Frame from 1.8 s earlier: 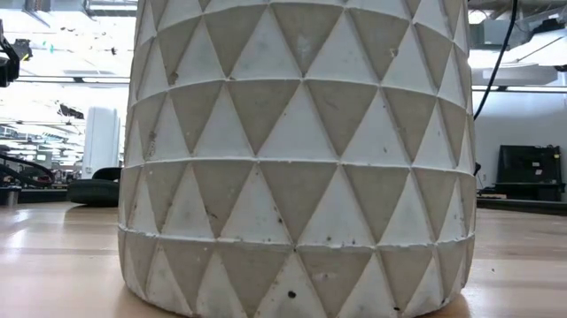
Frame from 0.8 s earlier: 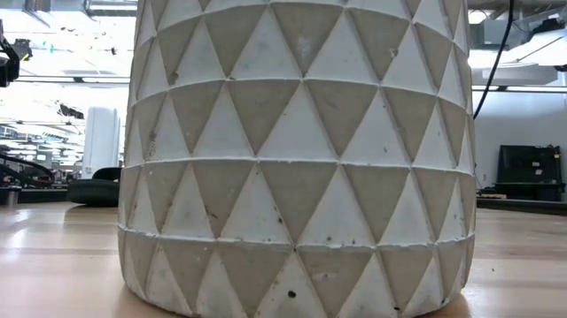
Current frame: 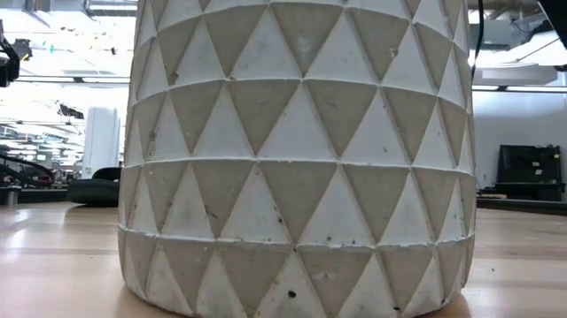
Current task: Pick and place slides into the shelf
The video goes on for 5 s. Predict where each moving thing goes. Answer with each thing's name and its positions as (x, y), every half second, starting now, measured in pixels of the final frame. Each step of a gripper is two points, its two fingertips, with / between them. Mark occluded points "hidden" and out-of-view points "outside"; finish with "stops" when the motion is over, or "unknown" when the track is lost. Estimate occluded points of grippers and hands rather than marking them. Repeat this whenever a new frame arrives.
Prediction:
robot's right gripper: (296, 217)/(295, 208) (301, 216)/(301, 216) (322, 193)/(322, 193) (369, 165)/(369, 165) (493, 98)/(493, 98) (486, 44)/(486, 44) (379, 4)/(379, 4) (349, 22)/(349, 22) (320, 46)/(320, 46) (312, 72)/(312, 72) (313, 74)/(313, 74)

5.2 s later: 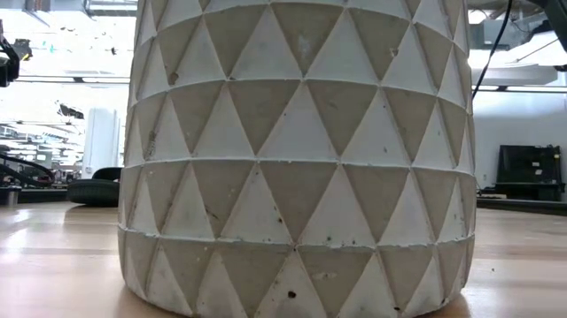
robot's right gripper: (315, 74)/(315, 74) (313, 75)/(313, 75) (307, 94)/(307, 94) (311, 95)/(307, 96) (319, 96)/(313, 97) (299, 28)/(297, 31) outside outside outside outside outside

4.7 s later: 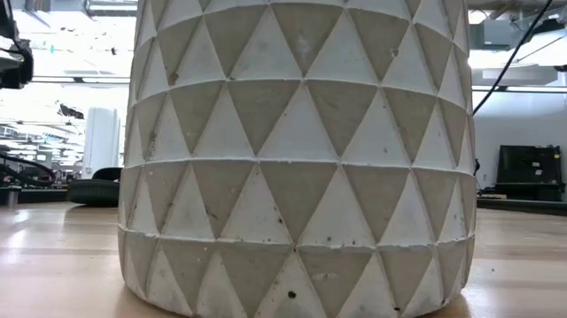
robot's left gripper: outside outside outside/(125, 0) outside outside outside outside outside outside (105, 45)/(105, 45) (131, 4)/(131, 4)
robot's right gripper: outside outside (389, 18)/(386, 22) (389, 17)/(387, 21) (386, 21)/(384, 24) (383, 16)/(380, 20) (377, 3)/(374, 8) outside/(371, 5) outside outside outside

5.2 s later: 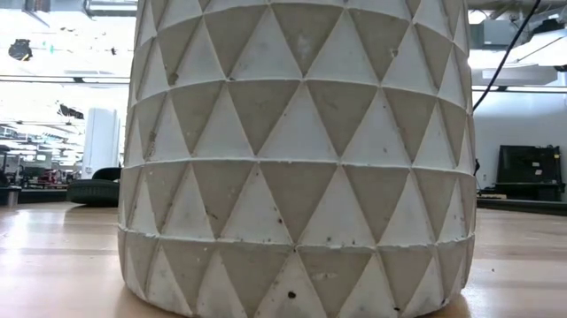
robot's left gripper: outside (140, 58)/(140, 58) (147, 72)/(147, 72) (147, 41)/(147, 41) (139, 84)/(139, 84) (124, 88)/(124, 88) (141, 77)/(141, 77) (147, 104)/(147, 104) (149, 92)/(149, 92) (143, 101)/(144, 102) (143, 99)/(145, 103)
robot's right gripper: outside outside outside outside outside (373, 14)/(370, 18) (382, 29)/(379, 33) (382, 27)/(380, 31) (383, 25)/(381, 29) (385, 25)/(382, 29) (379, 25)/(377, 28)

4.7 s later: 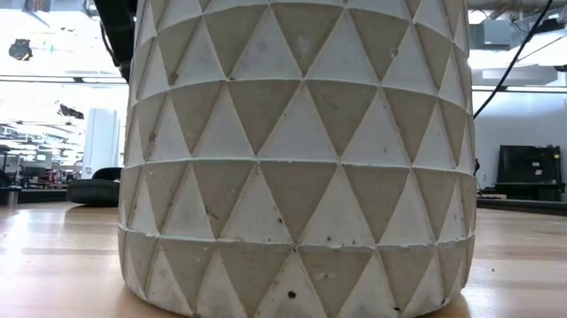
robot's left gripper: (146, 101)/(147, 102) (143, 102)/(144, 107) (143, 110)/(144, 112) (128, 128)/(130, 130) (109, 138)/(108, 141) (105, 147)/(96, 153) (111, 151)/(100, 157) (117, 155)/(106, 161) (119, 162)/(108, 168) (125, 168)/(115, 175) (119, 173)/(113, 178)

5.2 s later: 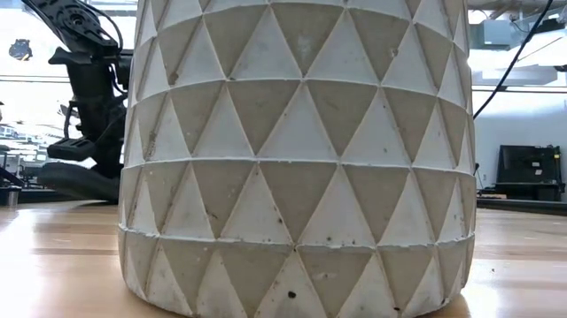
black slide sandal: (90, 180) (73, 162) (96, 117) (124, 49) hidden hidden hidden hidden hidden hidden hidden
robot's left gripper: (114, 174)/(114, 174) (98, 159)/(98, 159) (110, 116)/(110, 116) (113, 58)/(113, 58) (144, 6)/(144, 6) outside outside outside outside outside outside
robot's right gripper: (375, 22)/(373, 26) (375, 22)/(373, 26) (378, 26)/(376, 29) (383, 28)/(380, 32) (378, 11)/(378, 13) outside outside outside outside outside outside

